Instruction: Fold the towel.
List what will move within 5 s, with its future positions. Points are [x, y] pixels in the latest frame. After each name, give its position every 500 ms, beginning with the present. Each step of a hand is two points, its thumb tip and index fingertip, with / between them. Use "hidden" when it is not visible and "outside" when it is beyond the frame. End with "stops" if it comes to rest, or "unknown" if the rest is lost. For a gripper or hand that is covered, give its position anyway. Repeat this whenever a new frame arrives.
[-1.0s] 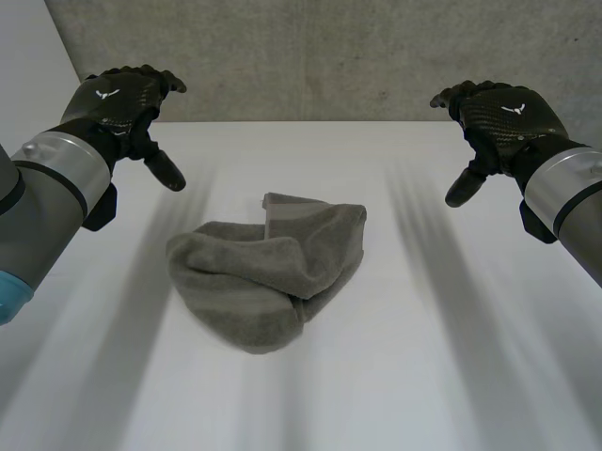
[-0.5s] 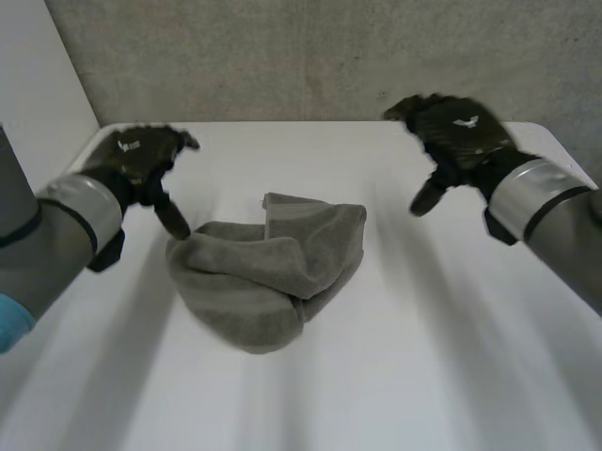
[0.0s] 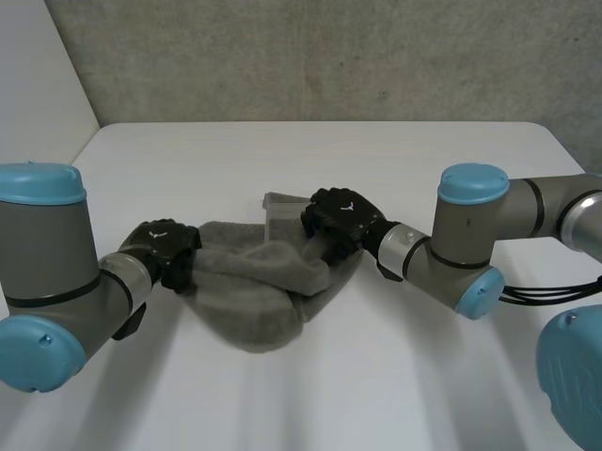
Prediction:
gray towel: [269, 269] [299, 236] [344, 286] [344, 285] [336, 241] [319, 132] [307, 75] [313, 225] [313, 259] [324, 251] [328, 256]
left robot hand: [186, 287]/[198, 250] [179, 251]/[193, 216] [208, 311]/[232, 273] [202, 321]/[226, 282] [182, 271]/[202, 235] [139, 135]/[155, 107] [114, 67]/[128, 42] [158, 268]/[177, 231] [159, 307]/[180, 264] [147, 300]/[167, 257] [146, 300]/[166, 257]
right robot hand: [328, 260]/[309, 233] [434, 189]/[414, 155] [440, 290]/[398, 232] [426, 286]/[397, 238] [435, 285]/[417, 256] outside outside [439, 322]/[405, 281] [460, 313]/[432, 275] [511, 311]/[472, 261] [520, 332]/[478, 278]

